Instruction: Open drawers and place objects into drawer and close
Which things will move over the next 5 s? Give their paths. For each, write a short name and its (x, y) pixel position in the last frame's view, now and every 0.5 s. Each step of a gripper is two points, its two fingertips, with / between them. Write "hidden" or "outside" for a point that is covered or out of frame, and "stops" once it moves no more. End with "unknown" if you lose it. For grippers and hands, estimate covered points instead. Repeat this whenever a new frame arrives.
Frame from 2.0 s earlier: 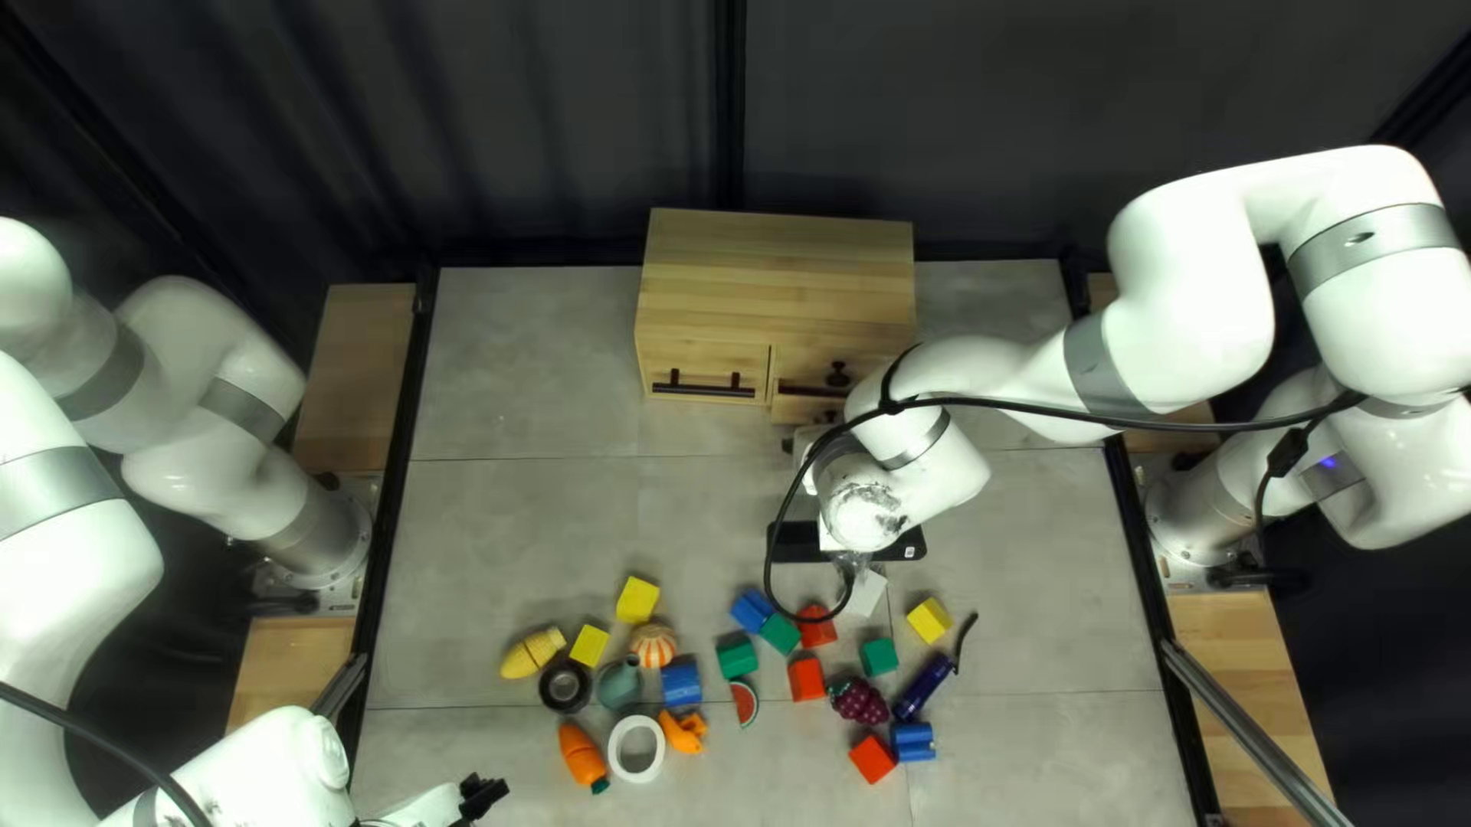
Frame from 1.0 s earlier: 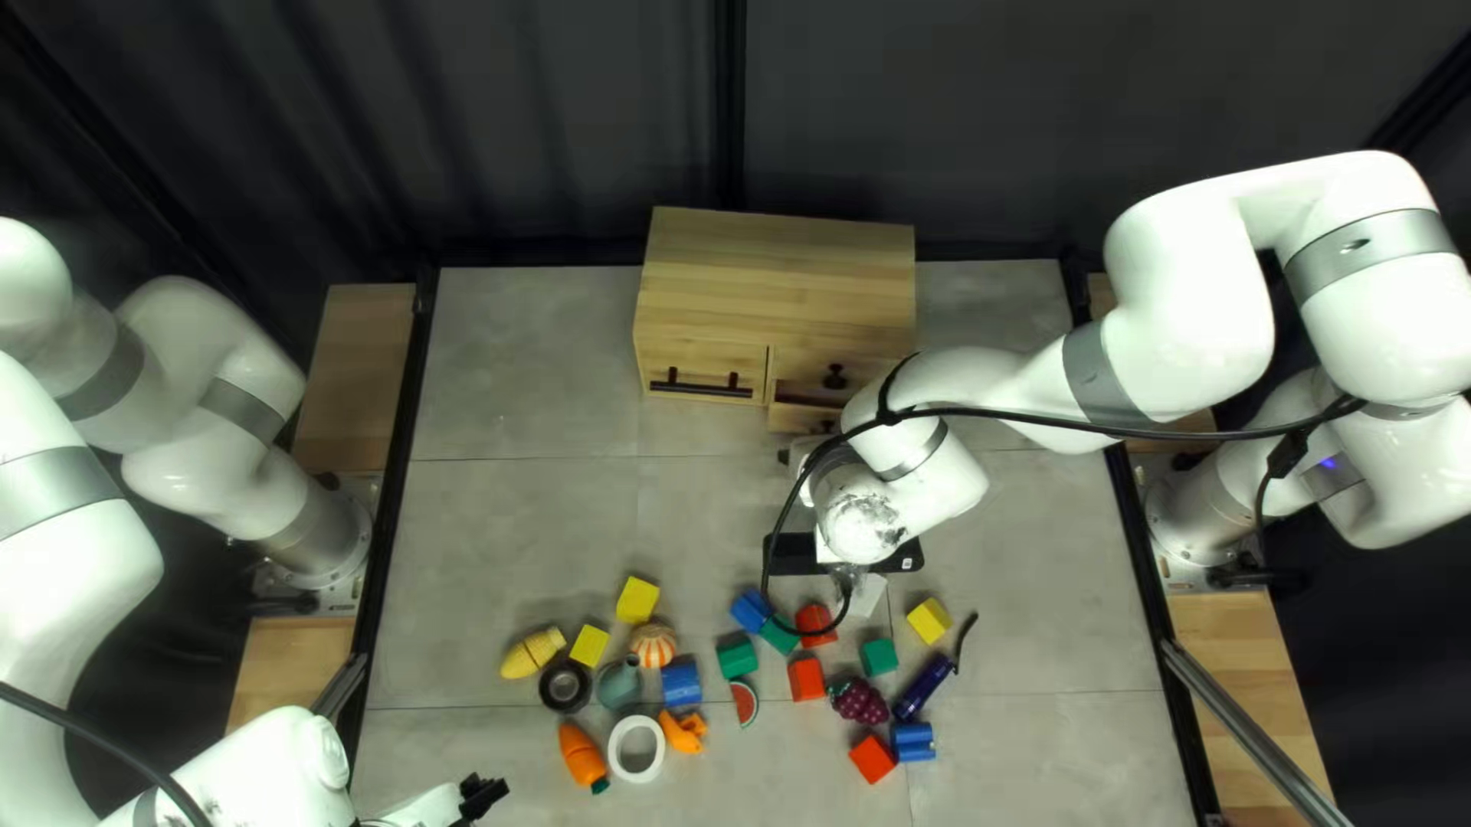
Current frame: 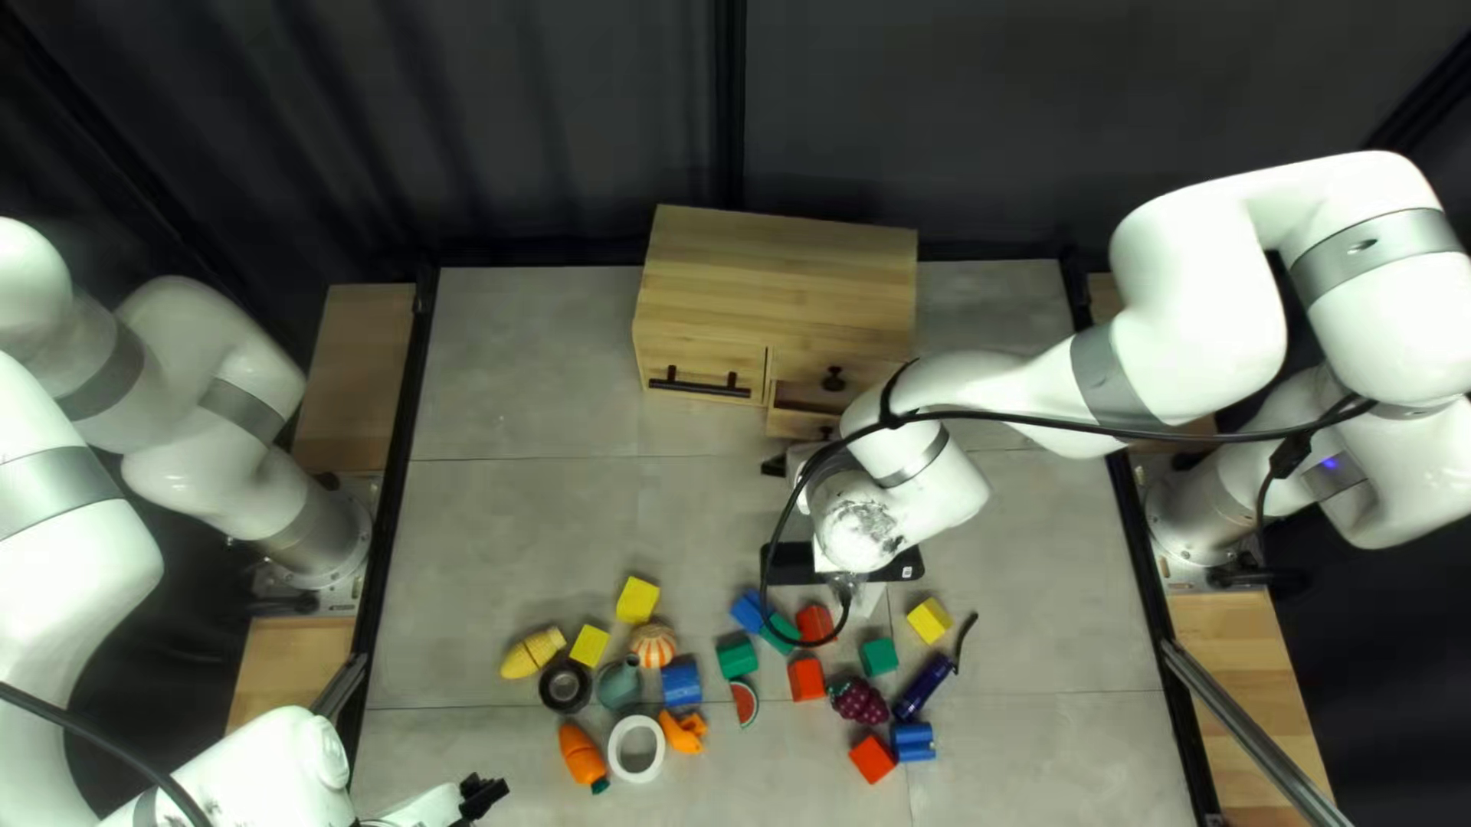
right gripper: (784, 455)/(876, 453) (788, 445)/(884, 436) (792, 441)/(889, 448) (817, 426)/(888, 484) (844, 402)/(902, 478) (871, 358)/(925, 436) (875, 318)/(918, 401) (861, 307)/(900, 393) (871, 291)/(894, 382) (890, 283)/(892, 377) (896, 287)/(892, 381)

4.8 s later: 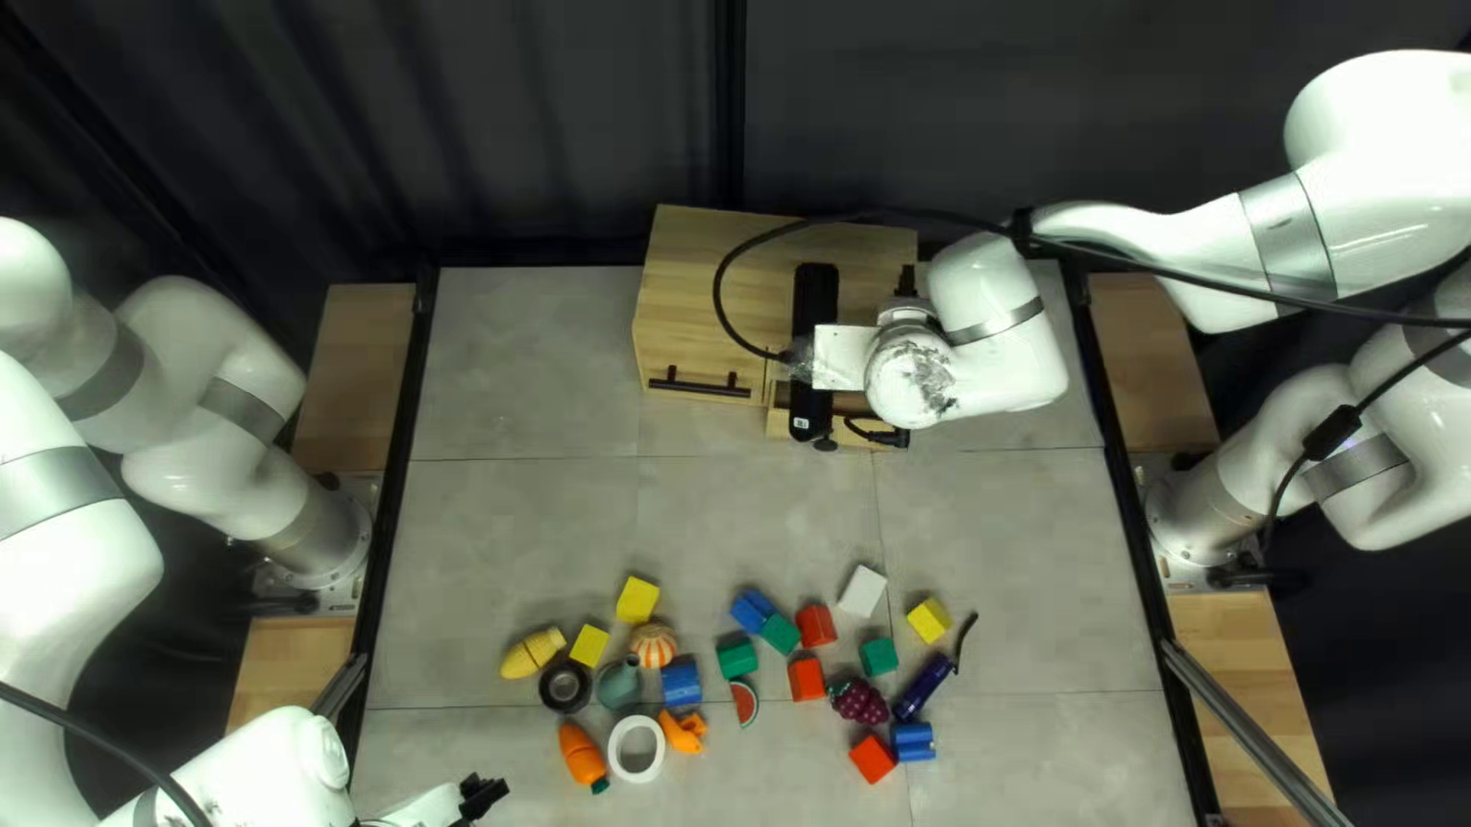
right gripper: (896, 287)/(892, 381) (896, 286)/(892, 380) (898, 283)/(894, 377) (905, 278)/(902, 372) (911, 280)/(906, 374) (916, 309)/(908, 403) (915, 366)/(901, 464) (891, 381)/(879, 482) (882, 396)/(882, 493) (880, 410)/(888, 503) (882, 412)/(892, 504)

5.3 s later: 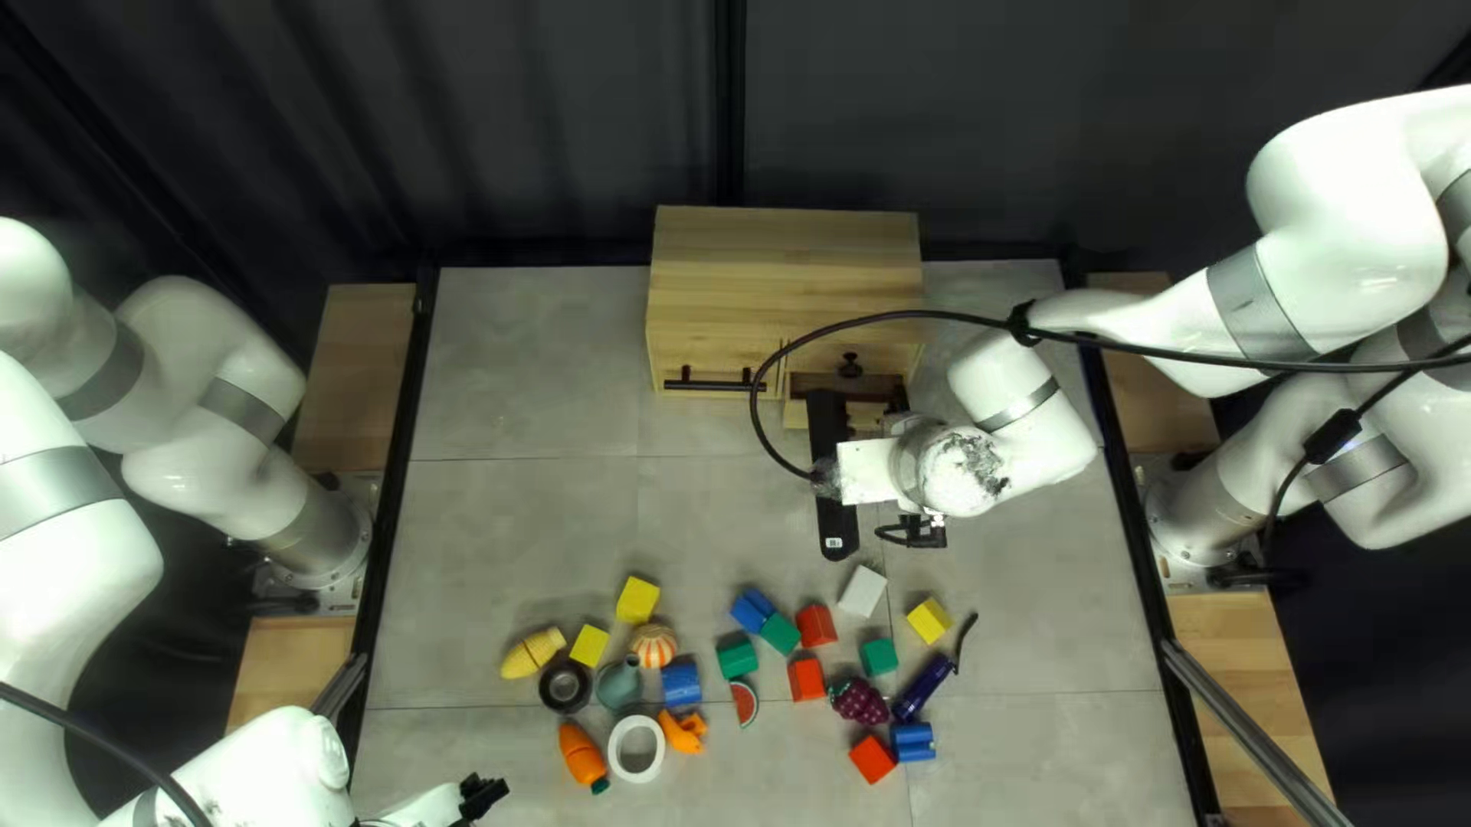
right gripper: (885, 409)/(896, 503) (883, 397)/(891, 490) (883, 387)/(886, 479) (877, 383)/(876, 473) (870, 379)/(866, 467) (869, 378)/(861, 465) (874, 382)/(864, 469) (878, 385)/(868, 472) (879, 382)/(870, 469) stops

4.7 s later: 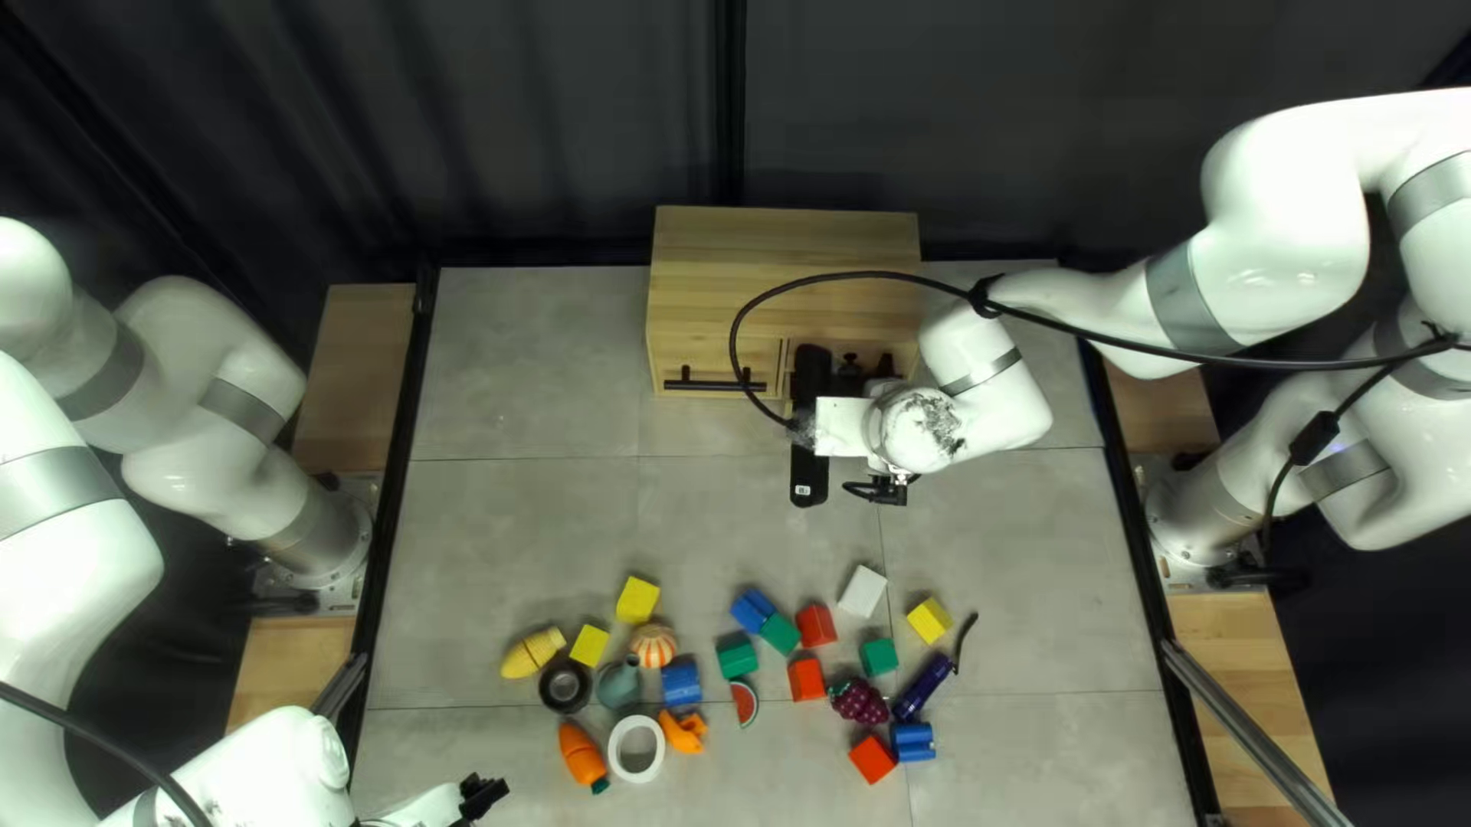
right gripper: (876, 372)/(871, 459) (878, 370)/(873, 458) (878, 373)/(873, 460) (882, 382)/(879, 469) (884, 385)/(883, 474) (882, 379)/(881, 469) (877, 374)/(875, 462) (877, 384)/(875, 471) (880, 395)/(878, 482) stops

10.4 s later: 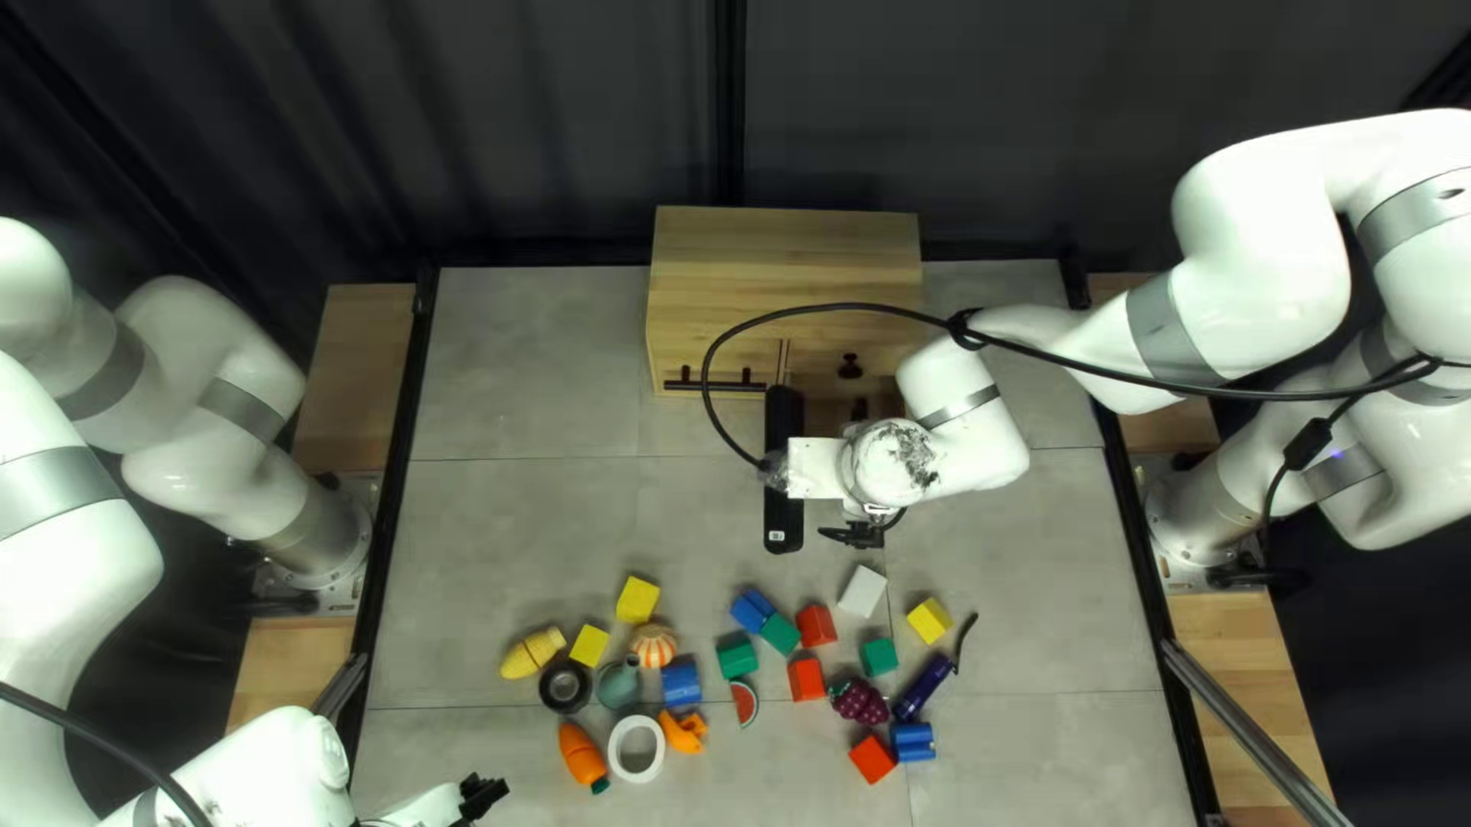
right gripper: (853, 411)/(850, 499) (853, 420)/(850, 508) (853, 429)/(850, 518) (853, 438)/(850, 528) (850, 442)/(850, 535) (843, 426)/(847, 520) (842, 409)/(843, 500) (845, 408)/(845, 497) (848, 411)/(848, 498) (849, 418)/(846, 505) (850, 425)/(848, 510)

